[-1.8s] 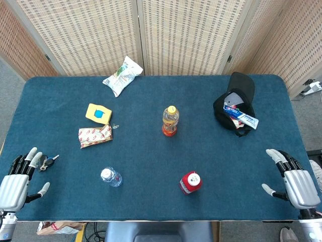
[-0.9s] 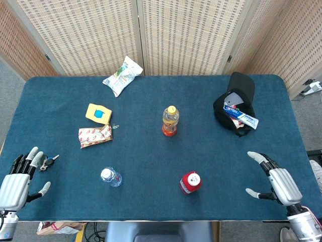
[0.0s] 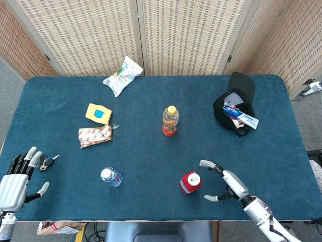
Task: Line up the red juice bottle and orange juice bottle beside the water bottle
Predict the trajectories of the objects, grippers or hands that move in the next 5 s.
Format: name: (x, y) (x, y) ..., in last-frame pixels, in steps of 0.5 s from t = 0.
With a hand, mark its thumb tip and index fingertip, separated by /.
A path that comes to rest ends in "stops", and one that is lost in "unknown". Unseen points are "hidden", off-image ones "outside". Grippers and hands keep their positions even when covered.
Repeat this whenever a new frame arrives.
red juice bottle: (191, 183) (191, 183) (190, 180) (183, 176) (164, 173) (147, 174) (138, 177) (142, 175) (142, 177) stops
left robot hand: (48, 183)/(40, 152) (47, 183)/(40, 152) (45, 184)/(38, 153) (45, 184)/(37, 153) (45, 184)/(37, 153) (43, 184)/(35, 154) (41, 185)/(33, 154) (43, 184)/(35, 153) (46, 183)/(38, 152) stops
right robot hand: (204, 196)/(201, 162) (191, 196)/(185, 162) (186, 192)/(182, 169) (176, 188)/(173, 171) (158, 185)/(154, 168) (141, 187)/(136, 169) (134, 189)/(127, 165) (143, 184)/(135, 152) (157, 182)/(149, 147) (174, 167)/(173, 130) (185, 149)/(192, 111)

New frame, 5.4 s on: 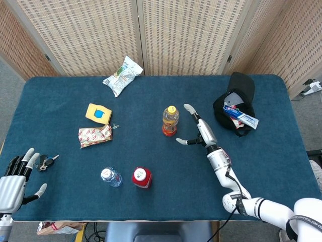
orange juice bottle: (171, 122) (171, 122) (169, 121) (168, 127) (170, 147) (172, 170) (172, 177) (171, 178) stops
left robot hand: (46, 185)/(38, 154) (42, 185)/(34, 154) (39, 185)/(30, 154) (38, 185)/(29, 154) (40, 185)/(32, 154) (42, 185)/(34, 154) (42, 185)/(34, 154) (42, 185)/(34, 155) (43, 185)/(35, 154) (45, 184)/(38, 153) (50, 182)/(44, 152)
right robot hand: (177, 139)/(185, 105) (164, 134)/(173, 102) (162, 129)/(171, 103) (163, 130)/(166, 112) (167, 152)/(162, 134) (171, 177)/(163, 160) (171, 185)/(162, 168) (171, 187)/(162, 168) (172, 189)/(160, 165) (182, 185)/(170, 153) (210, 175)/(204, 144)

